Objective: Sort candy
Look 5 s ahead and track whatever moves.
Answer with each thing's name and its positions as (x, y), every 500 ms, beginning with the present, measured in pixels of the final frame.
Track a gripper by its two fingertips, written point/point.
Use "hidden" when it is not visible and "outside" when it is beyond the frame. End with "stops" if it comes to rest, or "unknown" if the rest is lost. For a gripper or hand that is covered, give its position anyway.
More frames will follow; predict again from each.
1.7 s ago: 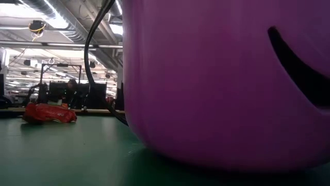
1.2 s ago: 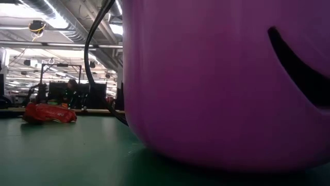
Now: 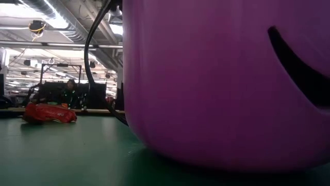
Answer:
robot's left gripper: (158, 9)/(153, 2) (155, 67)/(149, 66) (162, 103)/(158, 107) (161, 108)/(154, 112) (170, 115)/(166, 119) (161, 97)/(161, 97) (152, 44)/(152, 44) (153, 49)/(153, 49) (159, 44)/(159, 44) stops
robot's right gripper: (233, 9)/(237, 22) (217, 14)/(222, 30) outside/(210, 17) (201, 9)/(207, 25) (185, 0)/(191, 19) outside/(190, 15) outside/(189, 14) outside stops

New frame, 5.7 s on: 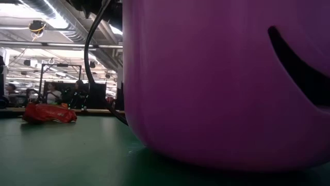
robot's left gripper: (159, 45)/(159, 45) (156, 53)/(157, 53) (145, 49)/(147, 50) (148, 26)/(151, 25) outside (162, 2)/outside (147, 4)/outside (120, 45)/(120, 39) (128, 34)/(129, 29) (106, 67)/(106, 63) (82, 83)/(80, 81)
robot's right gripper: outside/(181, 0) outside/(181, 1) outside/(181, 0) outside/(188, 9) outside/(189, 10) outside/(197, 18) outside/(218, 5) (223, 12)/(226, 28) stops

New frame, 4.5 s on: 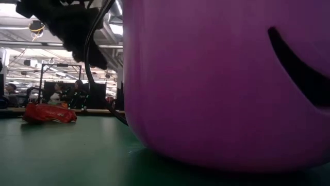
long red candy packet: (54, 113) (54, 113) (54, 113) (62, 108) (72, 101) hidden hidden hidden hidden hidden hidden
small red candy packet: (33, 115) (33, 115) (33, 115) (33, 115) (33, 115) (33, 115) (33, 115) (33, 115) (33, 115) (41, 114) hidden
robot's left gripper: (106, 67)/(106, 63) (82, 83)/(80, 81) (70, 102)/(66, 100) (62, 119)/(57, 122) (87, 97)/(87, 97) (151, 37)/(152, 37) (163, 61)/(165, 59) (130, 48)/(125, 43) (51, 82)/(26, 79) (43, 110)/(12, 111) (47, 121)/(28, 124)

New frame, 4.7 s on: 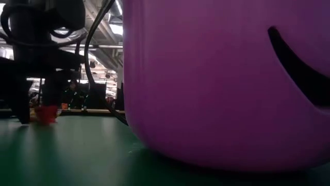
yellow candy packet: (40, 115) (40, 115) (40, 115) (40, 115) (40, 115) (40, 115) (40, 115) (38, 116) (48, 114) hidden hidden
robot's left gripper: (51, 116)/(24, 121) (56, 114)/(51, 115) (135, 49)/(134, 49) (165, 56)/(165, 56) (155, 47)/(155, 45) (102, 40)/(100, 36) (37, 98)/(32, 99) (37, 114)/(32, 117) (47, 113)/(46, 114) (116, 37)/(116, 37) outside
robot's right gripper: (222, 12)/(225, 28) (222, 13)/(225, 29) (222, 13)/(225, 29) (222, 13)/(225, 29) (222, 14)/(226, 30) (222, 13)/(225, 29) (222, 13)/(225, 29) (222, 13)/(225, 29) (222, 13)/(225, 29) outside/(221, 16) outside

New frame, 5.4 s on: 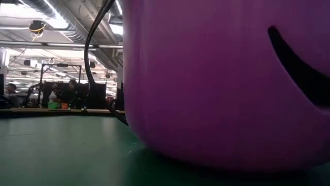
robot's left gripper: outside outside outside outside outside outside (147, 19)/(145, 12) (138, 41)/(135, 37) (122, 46)/(118, 42) (116, 48)/(110, 44) (118, 45)/(112, 40)
robot's right gripper: outside outside outside/(218, 9) outside/(220, 16) (220, 22)/(222, 37) (219, 45)/(221, 57) (217, 63)/(220, 72) (191, 84)/(195, 89) (179, 104)/(186, 107) (180, 117)/(185, 119) (179, 97)/(179, 97)

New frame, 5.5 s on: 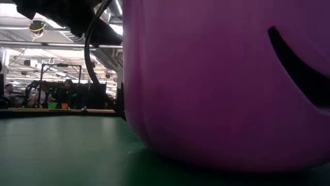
robot's left gripper: (120, 41)/(115, 34) (121, 38)/(116, 30) (121, 38)/(115, 29) (122, 34)/(117, 25) (124, 30)/(118, 21) stops
robot's right gripper: (181, 44)/(181, 44) (195, 92)/(199, 96) (205, 121)/(209, 121) (205, 122)/(206, 122) (203, 93)/(203, 93) (198, 54)/(198, 54) (197, 93)/(201, 96) (203, 126)/(207, 124) (202, 124)/(202, 124) (195, 105)/(195, 105) (190, 72)/(190, 72)

